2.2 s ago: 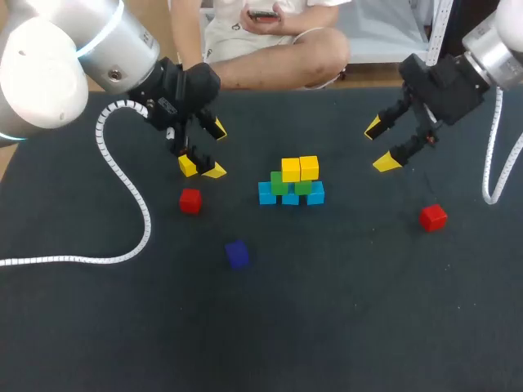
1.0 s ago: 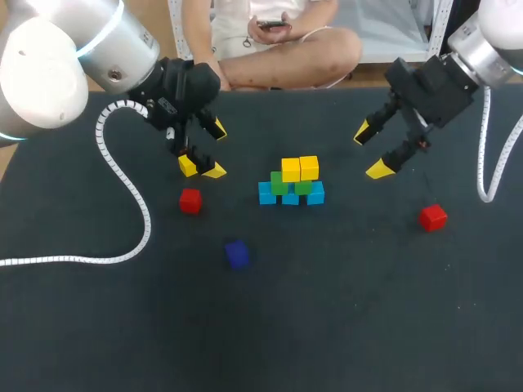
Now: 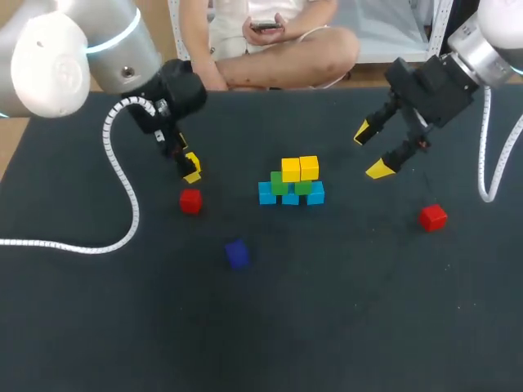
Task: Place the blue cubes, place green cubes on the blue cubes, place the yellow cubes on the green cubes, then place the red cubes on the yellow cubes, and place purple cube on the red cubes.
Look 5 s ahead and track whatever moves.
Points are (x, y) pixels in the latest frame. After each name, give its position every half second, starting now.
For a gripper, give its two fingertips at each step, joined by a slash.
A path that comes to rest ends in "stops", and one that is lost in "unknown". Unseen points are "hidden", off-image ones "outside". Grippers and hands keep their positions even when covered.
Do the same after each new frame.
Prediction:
robot's left gripper: (183, 149)/(195, 178) (182, 155)/(196, 182) (182, 155)/(196, 182) (176, 161)/(194, 186) (172, 163)/(191, 186) (175, 158)/(193, 181) (179, 156)/(197, 178) (176, 158)/(194, 180) (179, 157)/(195, 177) (184, 163)/(190, 172) (187, 163)/(192, 171)

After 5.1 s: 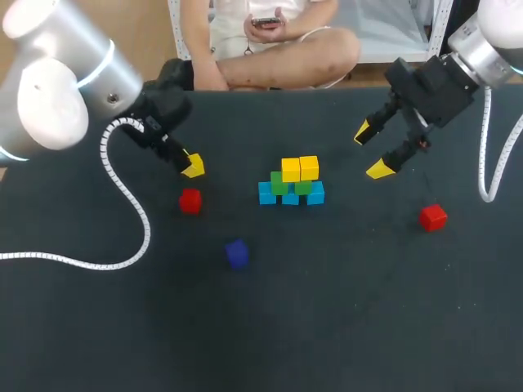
yellow cube: (194, 166) (198, 161) (209, 156) (217, 162) (217, 162) (219, 161) (234, 160) (247, 161) (257, 163) (263, 163) (267, 162)
robot's left gripper: (189, 163)/(193, 172) (194, 158)/(197, 168) (204, 152)/(207, 163) (212, 158)/(214, 169) (213, 158)/(215, 169) (213, 158)/(215, 169) (225, 155)/(227, 166) (247, 159)/(249, 170) (251, 159)/(254, 170) (258, 159)/(261, 170) (261, 158)/(263, 169)

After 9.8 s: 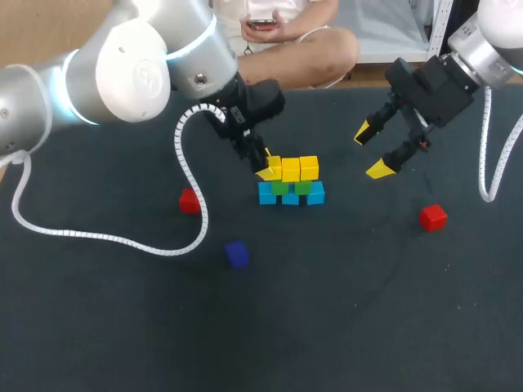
robot's left gripper: (267, 164)/(269, 175) (268, 165)/(269, 175) (268, 164)/(269, 174) (268, 165)/(270, 176) (269, 165)/(271, 175) (269, 164)/(271, 177) (265, 148)/(270, 178) (247, 145)/(249, 179) (232, 148)/(232, 183) (224, 148)/(225, 183) (204, 168)/(203, 202)

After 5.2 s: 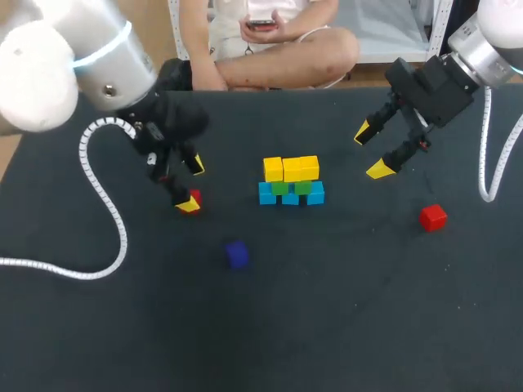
robot's left gripper: (200, 173)/(195, 206) (195, 178)/(190, 209) (191, 179)/(188, 209) (182, 188)/(180, 221) (186, 184)/(183, 218) (191, 184)/(187, 216) (193, 183)/(189, 214) (192, 185)/(188, 216) (192, 193)/(189, 212) (190, 197)/(189, 212) (189, 190)/(191, 222)

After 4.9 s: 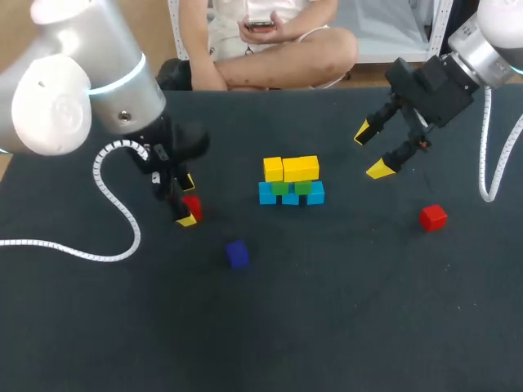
red cube: (191, 207) (191, 207) (191, 207) (194, 211) (208, 191) (230, 163) (254, 145) (270, 139) (274, 136) (280, 139) (289, 144)
robot's left gripper: (190, 189)/(190, 221) (186, 193)/(189, 226) (186, 194)/(189, 226) (188, 203)/(189, 216) (200, 192)/(202, 204) (223, 155)/(224, 167) (251, 133)/(251, 146) (269, 127)/(269, 140) (270, 125)/(270, 138) (271, 125)/(271, 138) (273, 123)/(273, 134)

